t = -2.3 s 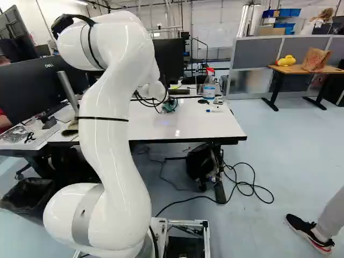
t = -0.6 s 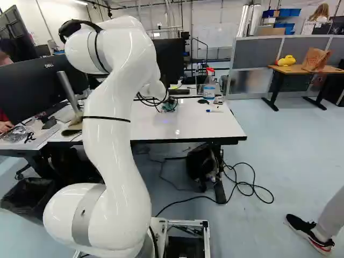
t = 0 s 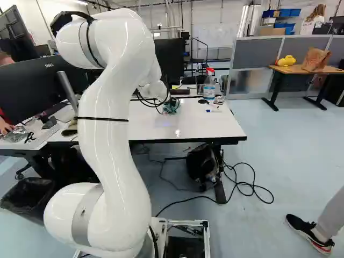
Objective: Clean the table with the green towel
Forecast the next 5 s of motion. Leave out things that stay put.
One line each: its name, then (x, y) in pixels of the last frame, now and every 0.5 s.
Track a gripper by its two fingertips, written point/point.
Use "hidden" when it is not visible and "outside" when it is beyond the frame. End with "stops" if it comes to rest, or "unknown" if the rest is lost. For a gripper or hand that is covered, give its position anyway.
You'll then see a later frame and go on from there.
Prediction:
green towel: (170, 107) (175, 106) (172, 104) (171, 106) (169, 108) (165, 106) (163, 109) (161, 112) (160, 114) (160, 114) (154, 110)
robot's right gripper: (173, 107)/(175, 107) (178, 105)/(180, 106) (174, 104)/(176, 104) (171, 107)/(174, 107) (171, 107)/(174, 107) (166, 105)/(169, 105) (164, 108)/(168, 108) (163, 111)/(166, 111) (162, 114)/(166, 114) (162, 113)/(166, 114) (156, 108)/(159, 108)

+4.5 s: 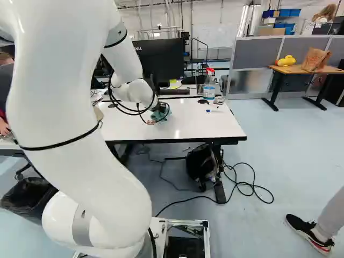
green towel: (160, 114) (154, 110) (147, 109) (139, 110) (131, 110) (127, 113) (129, 121) stops
robot's right gripper: (162, 113)/(166, 114) (156, 108)/(159, 108) (148, 108)/(152, 108) (141, 109)/(144, 109) (133, 110)/(136, 110) (128, 110)/(132, 110) (120, 110)/(138, 108) (121, 110)/(142, 108) (128, 110)/(149, 109) (136, 109)/(157, 109) (144, 109)/(164, 109)

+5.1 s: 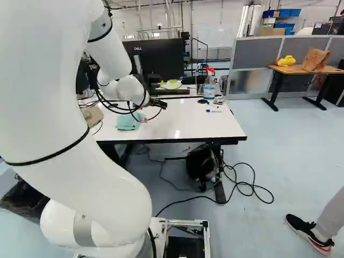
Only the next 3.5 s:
robot's right gripper: (145, 109)/(166, 109) (153, 109)/(173, 110) (157, 109)/(178, 111) (157, 110)/(177, 112) (155, 113)/(176, 114) (152, 117)/(174, 118) (149, 121)/(172, 121) (147, 123)/(171, 123)

